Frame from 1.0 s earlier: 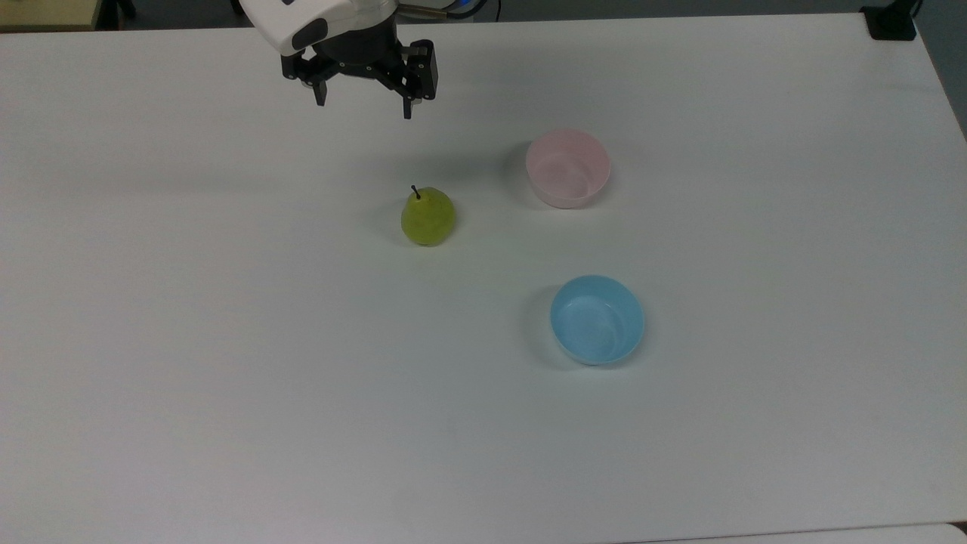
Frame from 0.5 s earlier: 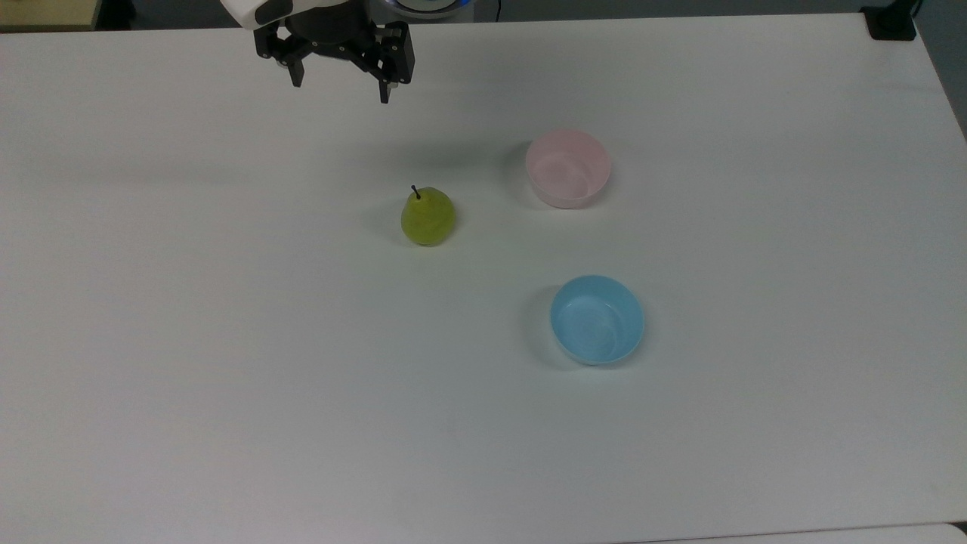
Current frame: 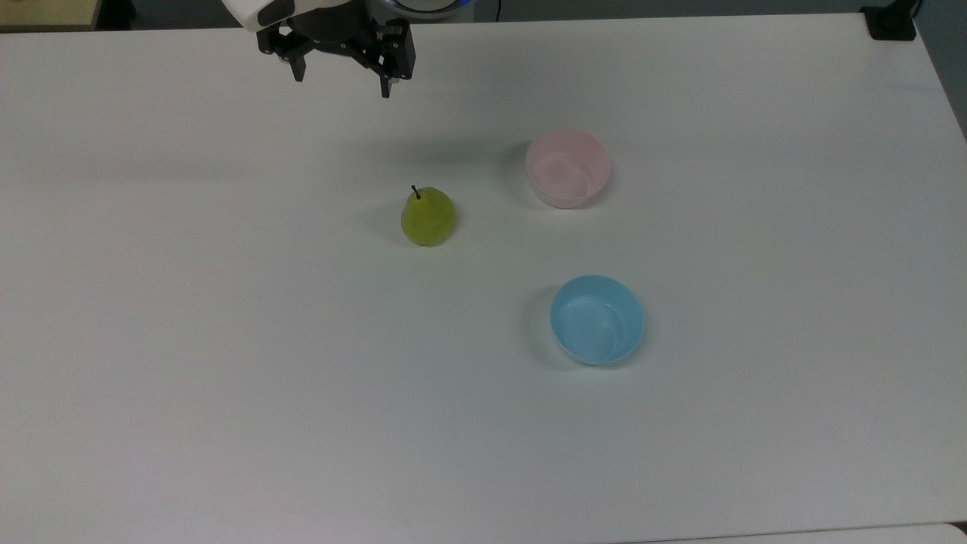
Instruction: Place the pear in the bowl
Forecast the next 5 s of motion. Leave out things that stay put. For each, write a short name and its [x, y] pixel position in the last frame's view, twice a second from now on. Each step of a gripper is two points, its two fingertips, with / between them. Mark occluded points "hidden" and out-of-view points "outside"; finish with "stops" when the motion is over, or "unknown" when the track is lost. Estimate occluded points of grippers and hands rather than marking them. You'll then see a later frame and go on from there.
green pear: [428, 216] [428, 216] [431, 218] [438, 217] [440, 220] [441, 222] [443, 219] [459, 191] [524, 157] [574, 151] [568, 163]
gripper: [306, 74]/[384, 89] [310, 100]/[387, 106] [329, 168]/[398, 171] [377, 193]/[443, 190] [387, 193]/[452, 189] [409, 206]/[471, 200] [418, 226]/[464, 223] [415, 192]/[465, 189] [508, 161]/[557, 154] [555, 155]/[600, 147] [545, 167]/[595, 158]

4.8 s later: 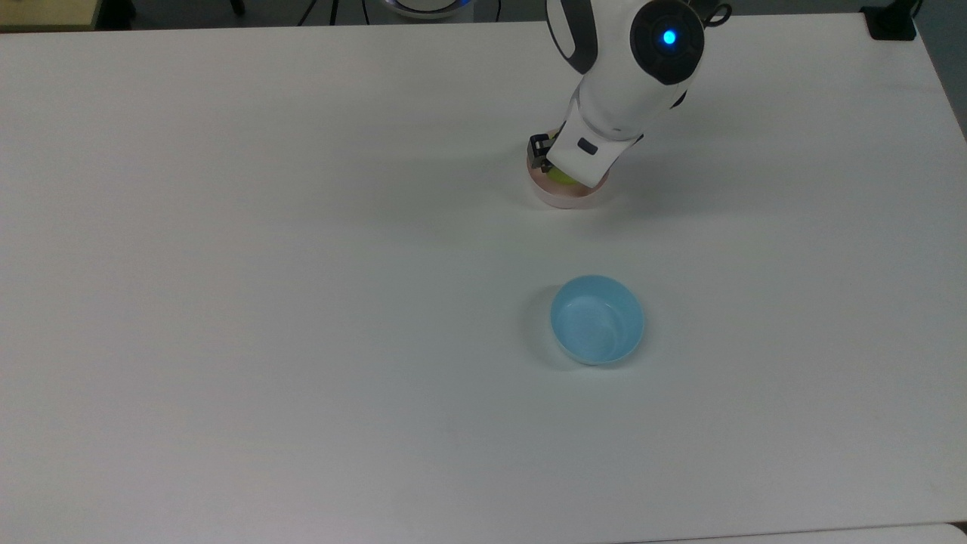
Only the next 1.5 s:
gripper: [549, 165]/[593, 157] [543, 166]/[604, 156] [508, 132]/[578, 126] [402, 81]/[480, 88]

